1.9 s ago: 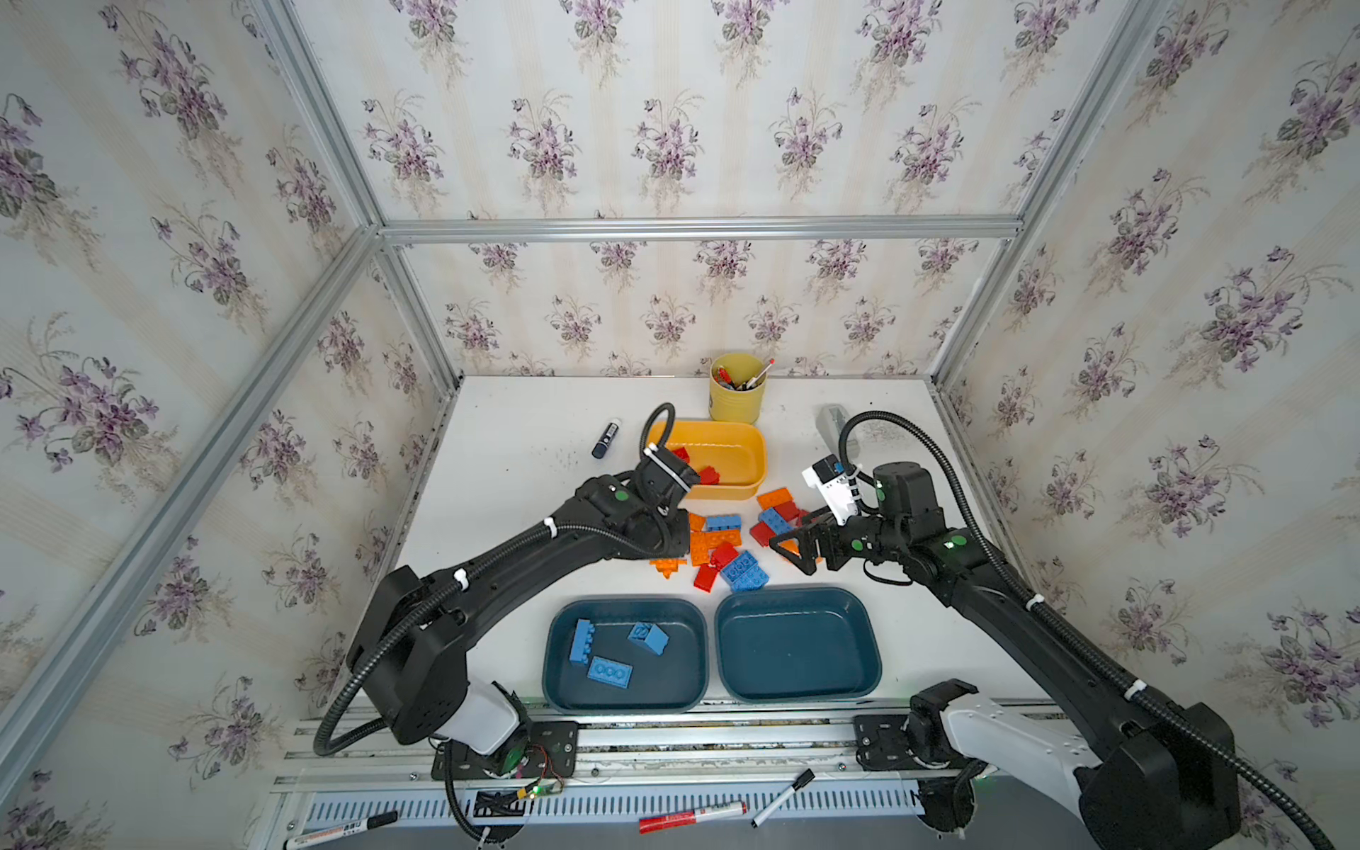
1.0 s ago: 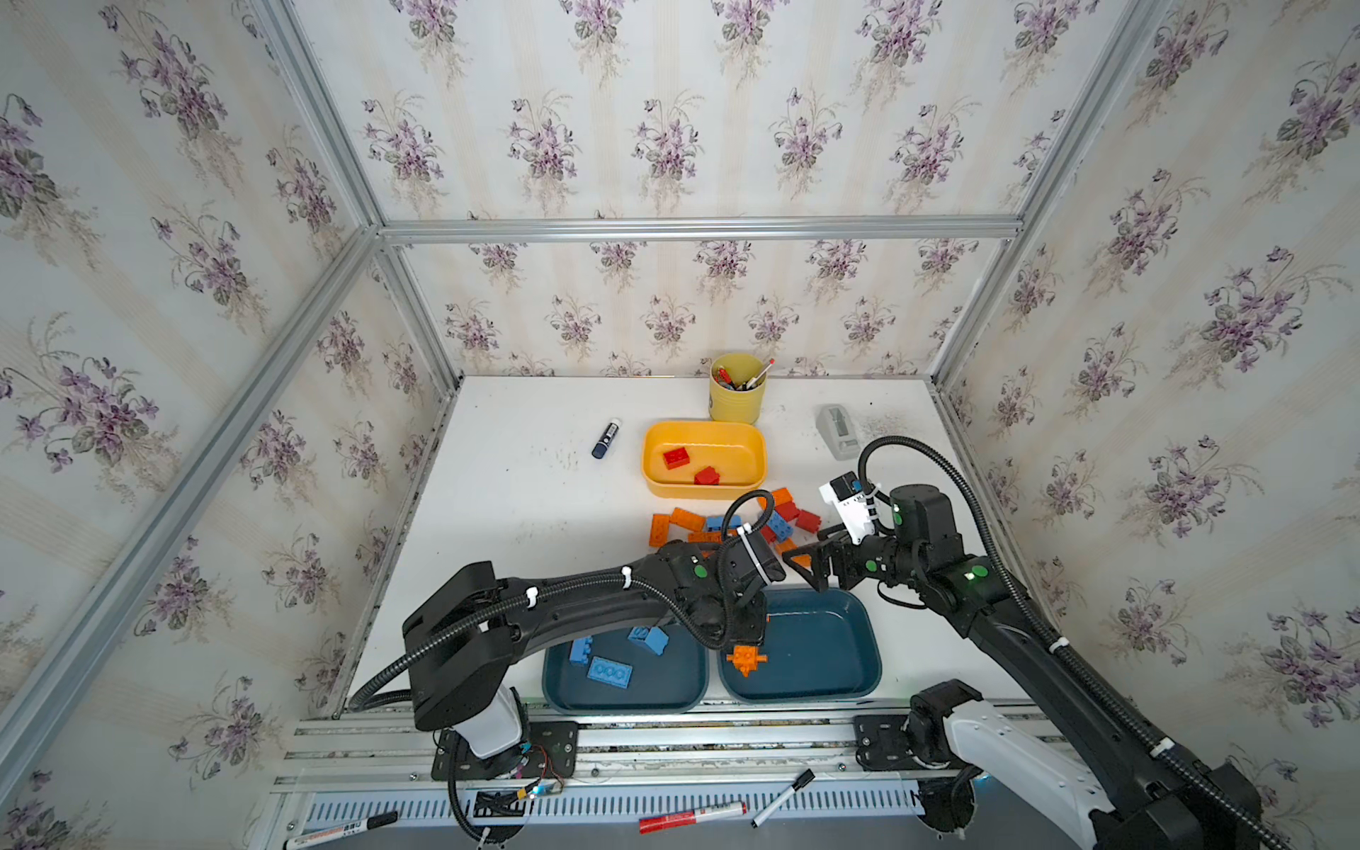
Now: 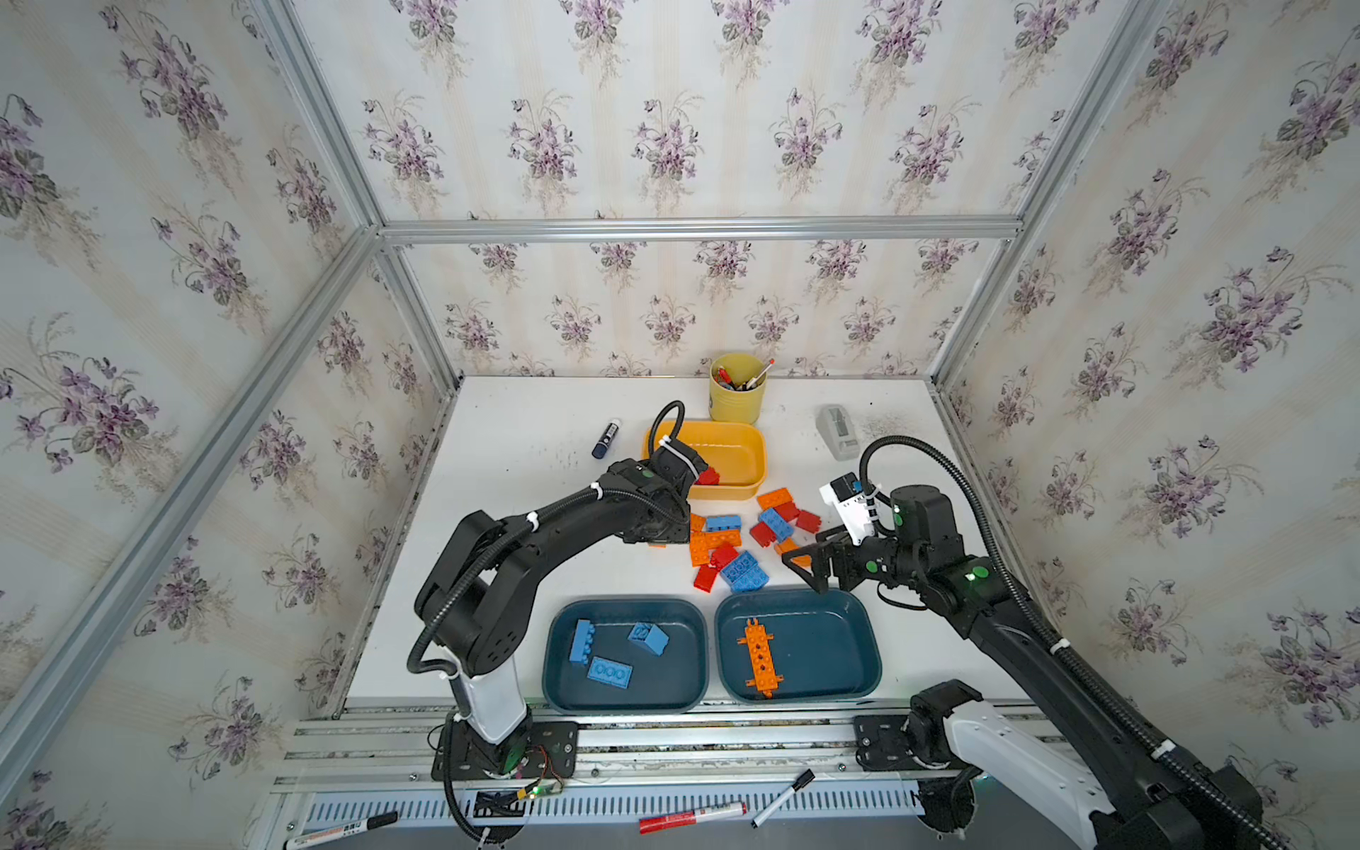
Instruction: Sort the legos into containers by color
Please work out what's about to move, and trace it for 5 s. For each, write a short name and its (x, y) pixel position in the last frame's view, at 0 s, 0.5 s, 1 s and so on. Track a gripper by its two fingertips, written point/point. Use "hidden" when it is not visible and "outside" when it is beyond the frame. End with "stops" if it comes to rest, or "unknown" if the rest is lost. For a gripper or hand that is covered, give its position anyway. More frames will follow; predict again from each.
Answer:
orange lego brick: (661, 529) (661, 530) (659, 532) (698, 568) hidden (801, 646) stops
robot's left gripper: (643, 532)/(678, 532) (640, 537)/(672, 539) (655, 527)/(670, 528) (684, 547)/(701, 549) (755, 622)/(773, 628) (767, 626)/(799, 635) (694, 544)/(731, 545) (673, 528)/(705, 514) (675, 521)/(703, 504) (673, 528)/(694, 513) (676, 535)/(691, 527)

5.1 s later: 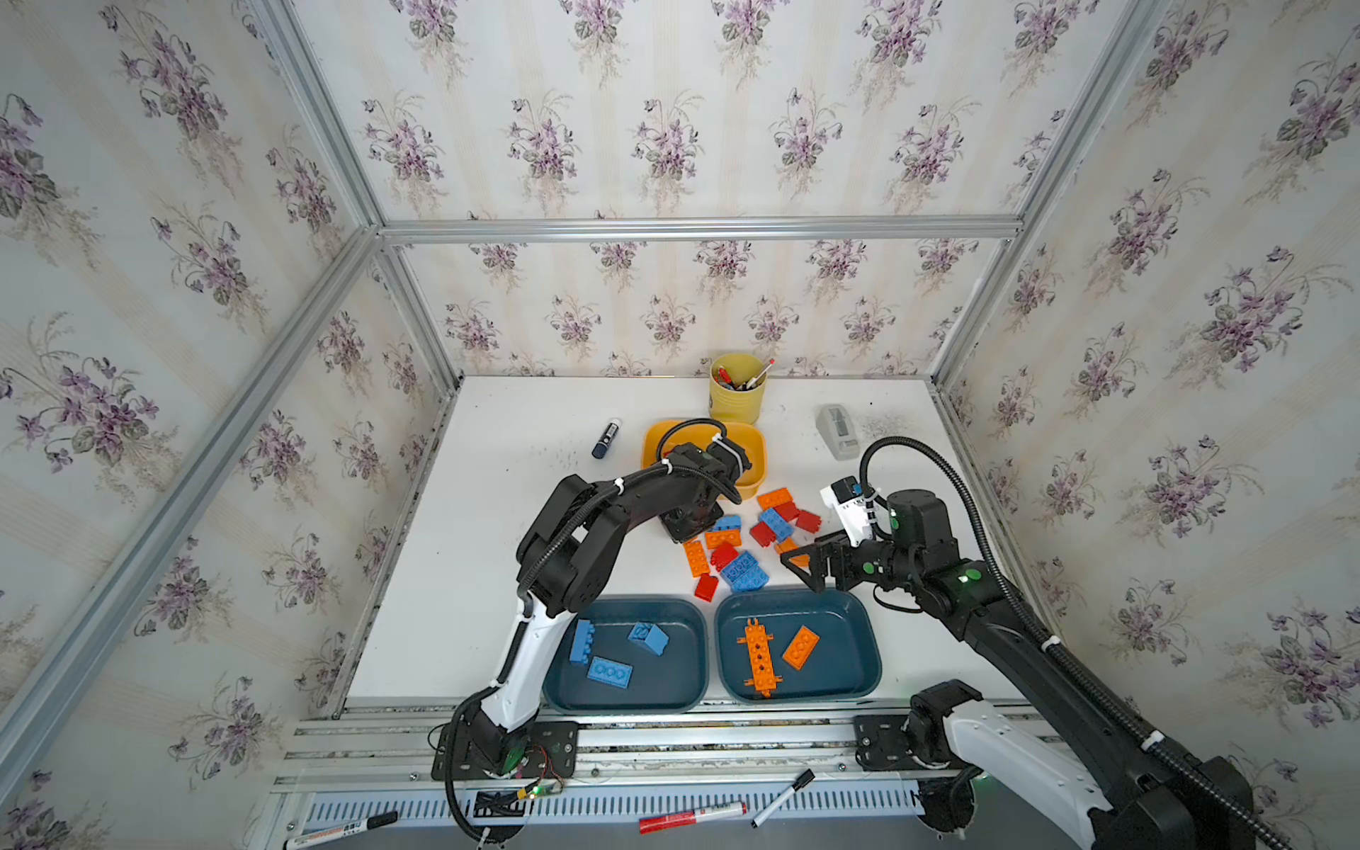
robot's left gripper: (678, 534)/(689, 527) (666, 501)/(681, 495) (721, 524)/(739, 525) (770, 630)/(787, 638) (757, 610)/(794, 625) (688, 553)/(722, 557) (681, 554)/(708, 552) (682, 559)/(710, 557) (686, 560)/(701, 558) (686, 536)/(703, 536) (755, 603)/(772, 611)

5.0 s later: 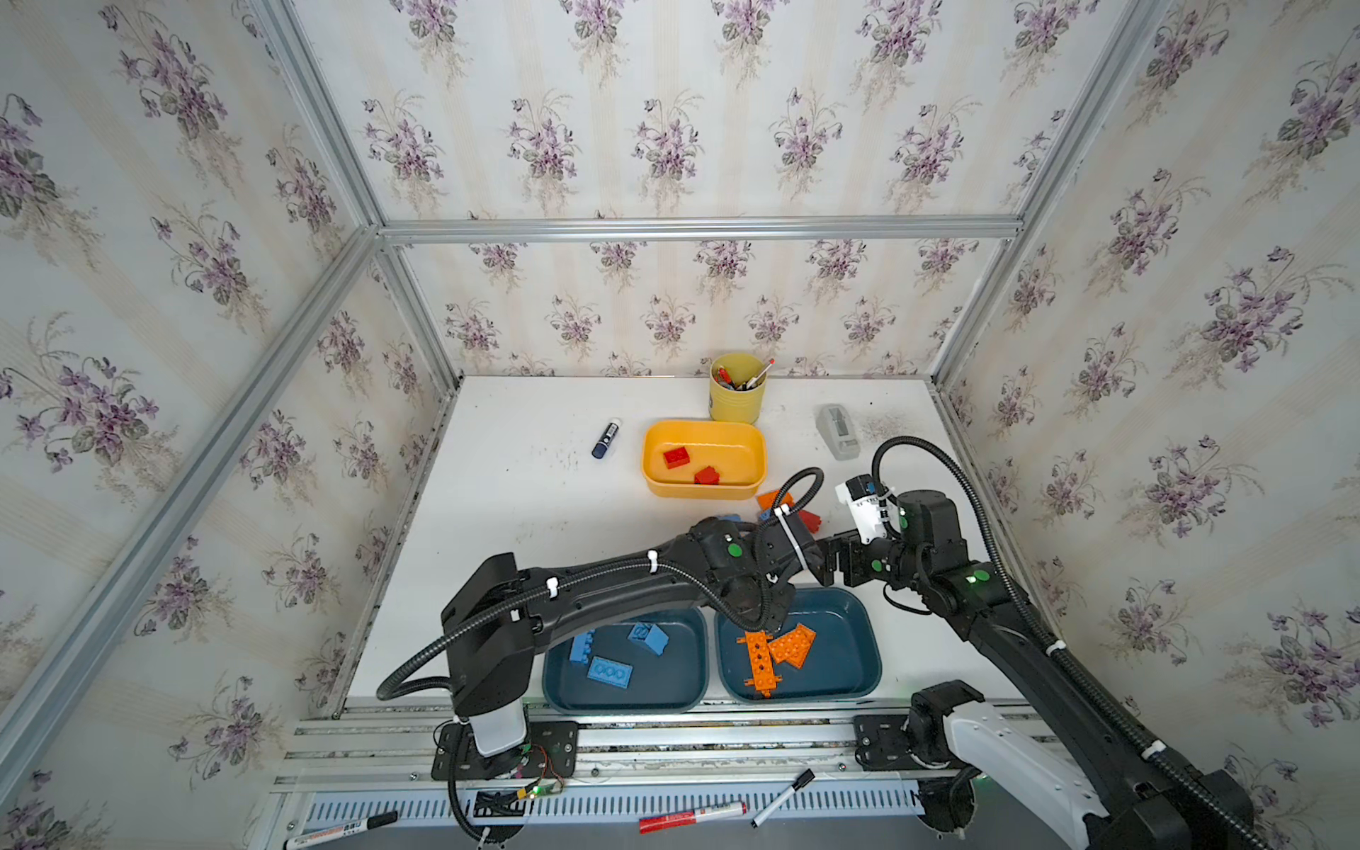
small red lego brick: hidden hidden (706, 586) (706, 586) hidden hidden hidden hidden hidden (712, 450) (712, 450)
robot's left gripper: (755, 603)/(772, 611) (757, 602)/(785, 617) (702, 558)/(739, 574) (685, 561)/(717, 577) (694, 584)/(727, 599) (692, 579)/(710, 587) (692, 544)/(708, 549) (685, 460)/(701, 463) (695, 445)/(722, 449) (671, 461)/(717, 470) (625, 506)/(669, 513)
robot's right gripper: (795, 551)/(833, 540) (802, 550)/(843, 539) (798, 553)/(836, 542) (795, 557)/(832, 545) (794, 559)/(830, 547) (794, 559)/(830, 547) (793, 557)/(829, 546) (788, 549)/(821, 537) (789, 548)/(822, 537) (785, 539)/(818, 525) (747, 536)/(770, 504)

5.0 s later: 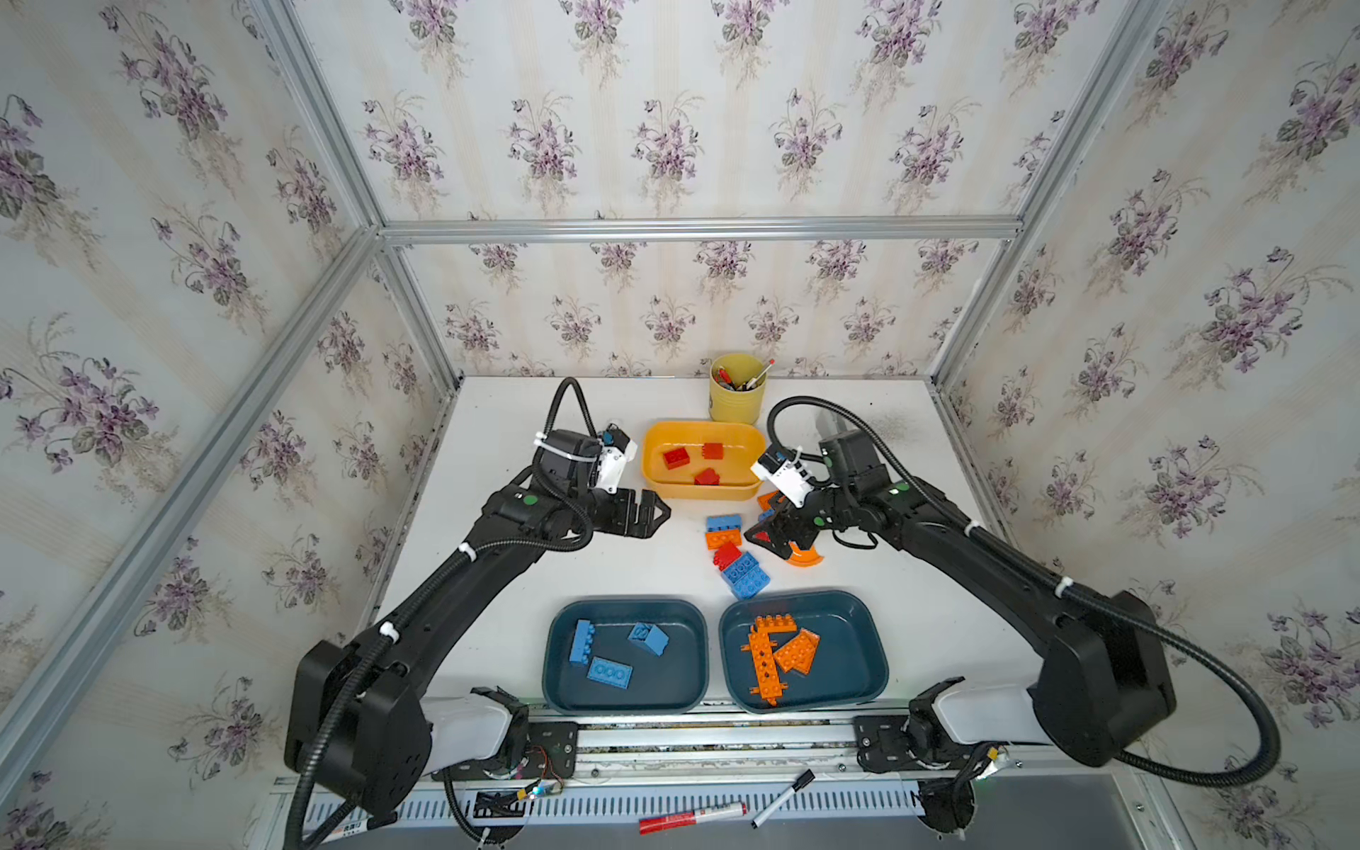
narrow blue lego brick: (722, 521) (722, 521) (722, 521) (721, 521) (720, 521) (718, 521) (703, 506) (679, 600) (666, 655) (663, 668) (663, 669)
robot's left gripper: (625, 506)/(669, 513) (610, 515)/(650, 515) (610, 512)/(649, 510) (611, 514)/(650, 511) (611, 514)/(650, 511) (611, 512)/(649, 510) (602, 510)/(641, 506) (589, 523)/(628, 514) stops
robot's right gripper: (747, 536)/(770, 504) (730, 532)/(739, 500) (723, 533)/(726, 512) (721, 530)/(723, 512) (715, 529)/(716, 513) (716, 530)/(717, 519) (702, 515)/(703, 502) (675, 624)/(673, 607) (671, 658)/(666, 620) (708, 567)/(715, 529) (717, 540)/(722, 506)

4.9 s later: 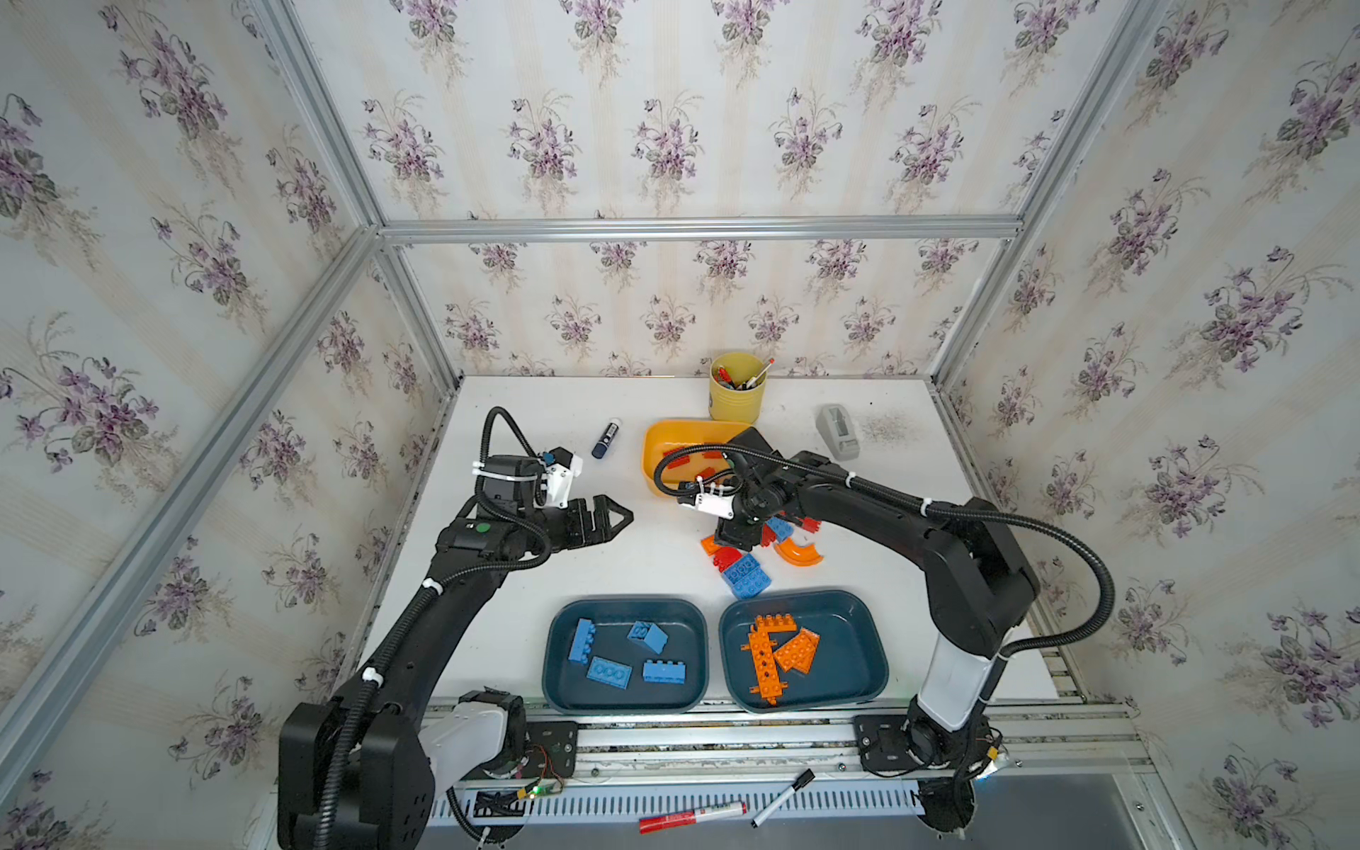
orange lego brick: (718, 540) (718, 540) (718, 540) (717, 535) (718, 515) (752, 545) (795, 588) (829, 623) stops
robot's left gripper: (593, 526)/(631, 517) (593, 527)/(631, 517) (593, 526)/(631, 517) (594, 526)/(632, 515) (597, 518)/(634, 508) (615, 519)/(649, 508) (633, 525)/(666, 516) (634, 525)/(667, 516) (630, 523)/(664, 515) (620, 525)/(654, 518) (615, 525)/(650, 517)
robot's right gripper: (717, 542)/(723, 507) (718, 548)/(719, 516) (721, 554)/(721, 523) (715, 546)/(714, 527) (713, 530)/(713, 514) (759, 555)/(762, 536) (807, 612)/(811, 593) (809, 616)/(817, 581) (763, 579)/(768, 543) (750, 582)/(747, 547) (737, 573)/(734, 541)

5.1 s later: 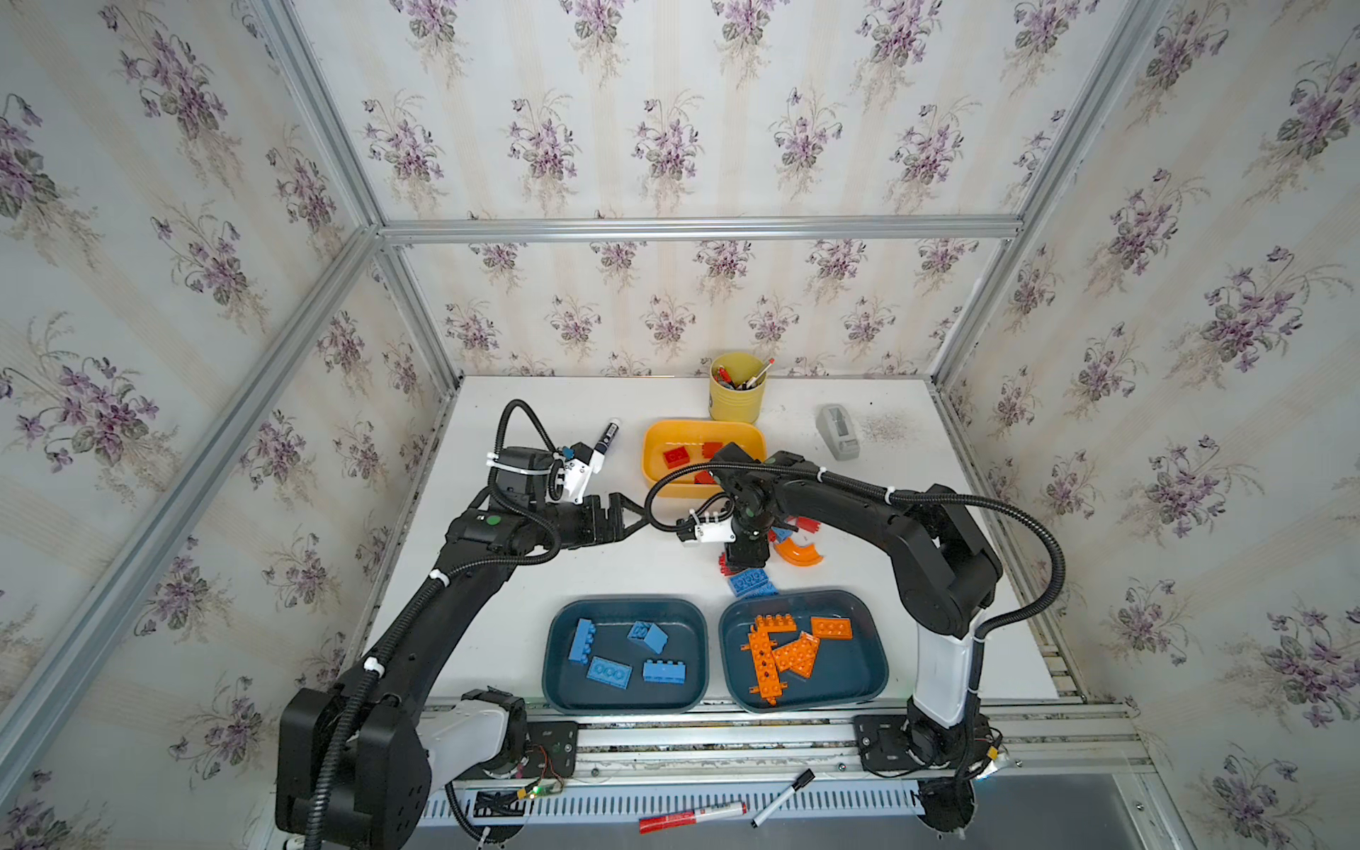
small red lego brick: (731, 563) (727, 557) hidden hidden hidden (731, 448) (731, 448) (731, 448) hidden hidden (731, 448)
robot's right gripper: (734, 570)/(731, 539) (727, 566)/(725, 544) (721, 538)/(721, 521) (721, 459)/(725, 444) (733, 456)/(743, 429) (746, 524)/(760, 496) (768, 585)/(772, 552) (761, 588)/(762, 557) (745, 572)/(746, 543) stops

